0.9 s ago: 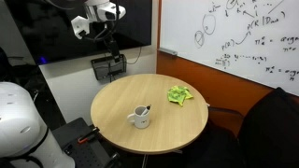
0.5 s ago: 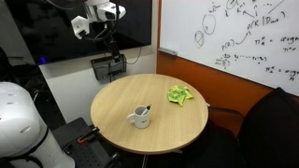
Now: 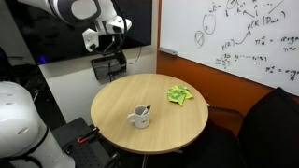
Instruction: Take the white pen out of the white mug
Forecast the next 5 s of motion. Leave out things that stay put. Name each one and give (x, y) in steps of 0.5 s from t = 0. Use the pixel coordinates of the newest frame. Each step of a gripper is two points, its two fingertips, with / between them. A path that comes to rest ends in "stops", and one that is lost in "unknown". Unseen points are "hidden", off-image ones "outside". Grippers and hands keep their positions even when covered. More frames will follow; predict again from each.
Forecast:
white pen with black cap: (144, 113) (144, 113) (144, 113) (144, 113) (144, 113) (144, 113) (142, 111) (140, 102) (146, 105) (153, 118) (159, 126)
gripper: (125, 69)/(119, 60) (137, 92)/(133, 83) (142, 105)/(141, 100) (144, 110)/(143, 105) (144, 112)/(143, 108) (146, 114)/(145, 111) (147, 108)/(146, 106) (145, 97)/(143, 95) (151, 101)/(150, 99) (159, 114)/(157, 112) (164, 122)/(162, 120)

